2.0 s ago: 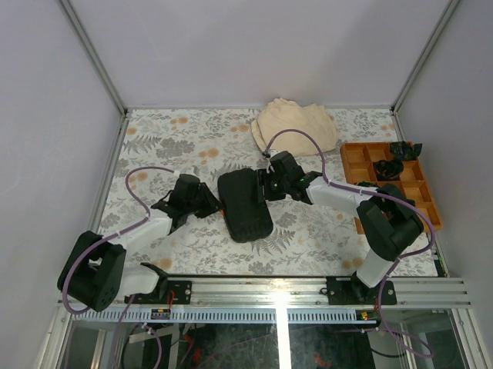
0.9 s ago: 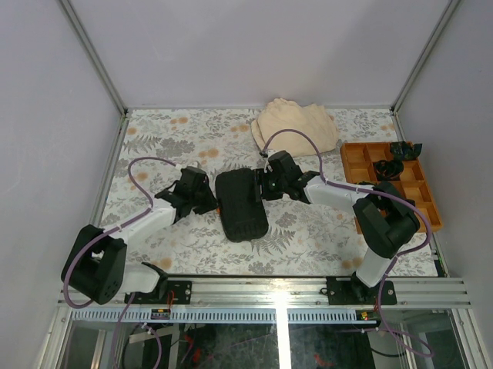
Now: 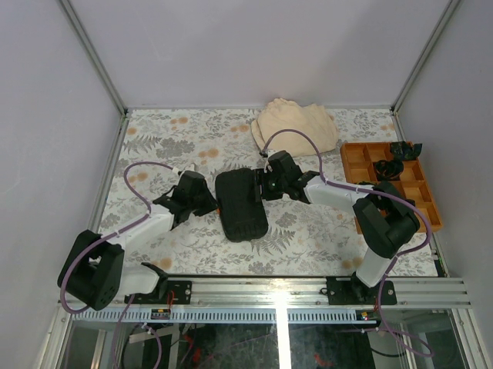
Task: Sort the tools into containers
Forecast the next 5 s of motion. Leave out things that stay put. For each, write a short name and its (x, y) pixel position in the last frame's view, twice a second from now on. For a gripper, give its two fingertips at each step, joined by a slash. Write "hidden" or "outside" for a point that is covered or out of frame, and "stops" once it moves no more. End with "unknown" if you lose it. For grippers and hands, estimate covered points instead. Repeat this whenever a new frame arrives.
black tool case with orange latch: (241, 205) (241, 205) (241, 205) (241, 205) (240, 205) (239, 206) (242, 205) (243, 207) (244, 210) (240, 216) (236, 219)
robot's left gripper: (215, 206)/(217, 205) (212, 204)/(217, 202) (214, 203)/(216, 202) (215, 204)/(217, 203) (213, 204)/(214, 203) (210, 205)/(212, 205) (215, 205)/(216, 204) (223, 199)/(224, 199) (218, 208)/(220, 207) (212, 214)/(214, 214) (211, 215)/(213, 214)
robot's right gripper: (248, 199)/(260, 197) (248, 199)/(260, 197) (248, 199)/(260, 197) (248, 199)/(260, 197) (248, 199)/(259, 197) (246, 200)/(258, 198) (248, 200)/(260, 198) (257, 200)/(272, 198) (260, 201)/(276, 199) stops

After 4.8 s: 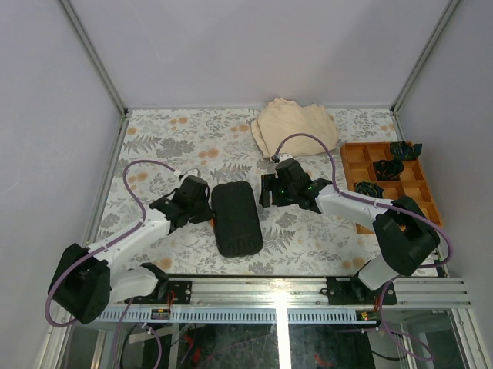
robot's left gripper: (212, 215)/(213, 214) (209, 215)/(212, 214) (206, 219)/(211, 215) (203, 221)/(211, 216) (204, 221)/(209, 217) (203, 222)/(209, 216) (202, 224)/(207, 220) (202, 226)/(205, 223) (204, 226)/(206, 225) (200, 225)/(201, 224) (198, 220)/(199, 219)

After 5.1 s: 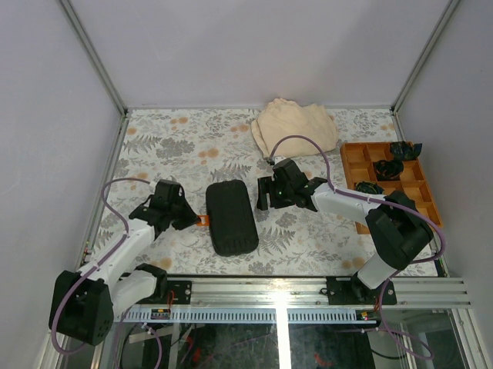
black tool case with orange latch: (232, 218) (235, 217) (237, 216) (235, 216) (233, 216) (233, 216) (233, 217) (236, 215) (241, 212) (247, 210) (249, 208)
robot's left gripper: (198, 220)/(200, 219) (205, 217)/(206, 216) (206, 216)/(208, 216) (204, 213)/(205, 213) (201, 215)/(203, 215) (204, 211)/(207, 210) (193, 215)/(197, 213) (202, 221)/(206, 219) (216, 218)/(221, 216) (216, 210)/(225, 207) (204, 219)/(214, 214)
robot's right gripper: (258, 206)/(274, 203) (258, 205)/(274, 202) (259, 210)/(275, 208) (259, 211)/(275, 208) (252, 205)/(268, 203) (243, 208)/(258, 205) (242, 209)/(257, 207) (242, 209)/(258, 206) (252, 202)/(272, 199) (263, 193)/(285, 189) (261, 201)/(281, 198)

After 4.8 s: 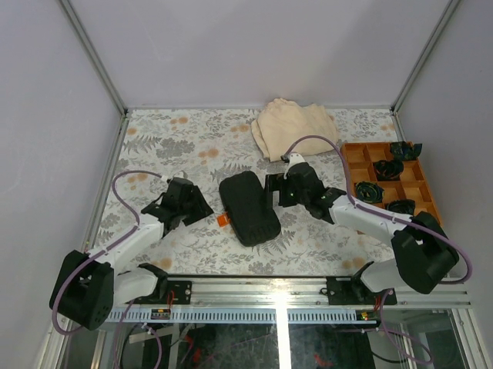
robot's left gripper: (203, 216)/(213, 211) (210, 220)/(219, 215) (211, 225)/(219, 220) (215, 224)/(220, 221) (211, 222)/(216, 219) (215, 220)/(220, 217) stops
robot's right gripper: (262, 198)/(283, 195) (258, 204)/(276, 202) (259, 204)/(269, 204) (255, 206)/(265, 207) stops

